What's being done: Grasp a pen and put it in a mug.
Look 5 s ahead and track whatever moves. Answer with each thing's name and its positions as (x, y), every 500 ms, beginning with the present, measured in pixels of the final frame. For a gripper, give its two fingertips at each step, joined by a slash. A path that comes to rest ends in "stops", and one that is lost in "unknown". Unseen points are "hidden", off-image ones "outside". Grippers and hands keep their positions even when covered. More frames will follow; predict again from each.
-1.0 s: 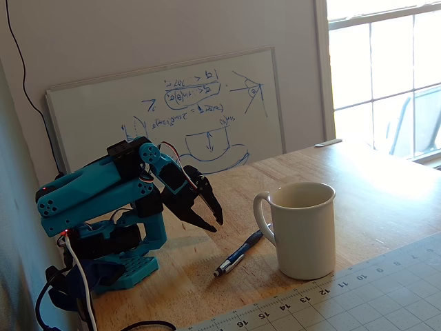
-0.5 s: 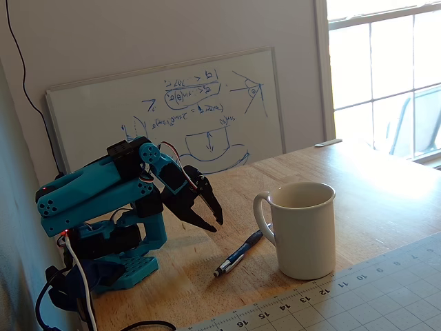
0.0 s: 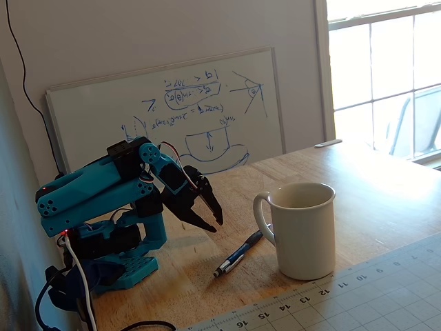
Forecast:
blue and black pen: (243, 250) (243, 250) (243, 250) (243, 250) (243, 250) (243, 250) (243, 250) (239, 249) (234, 247) (231, 241) (238, 223)
black robot gripper: (216, 231)/(222, 224) (218, 220)/(227, 214) (216, 218)/(237, 213) (220, 213)/(244, 211) (219, 225)/(243, 225) (222, 233)/(246, 235) (224, 241)/(249, 244) (226, 244)/(246, 247) (226, 245)/(239, 247) (228, 241)/(234, 243) (235, 225)/(241, 224)

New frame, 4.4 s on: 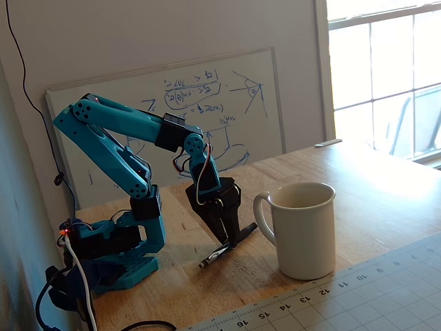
blue and black pen: (229, 245) (236, 227) (243, 209) (251, 166) (261, 99) (274, 97) (289, 138) (309, 184) (316, 206) (313, 211) (309, 219)
black robot gripper: (227, 245)/(233, 246) (234, 228)/(240, 228) (240, 211)/(247, 210) (249, 170)/(254, 167) (261, 107)/(265, 105) (274, 106)/(276, 105) (285, 142)/(288, 144) (292, 164)/(294, 169) (288, 157)/(290, 158) (276, 133)/(278, 123) (257, 159)/(260, 146)

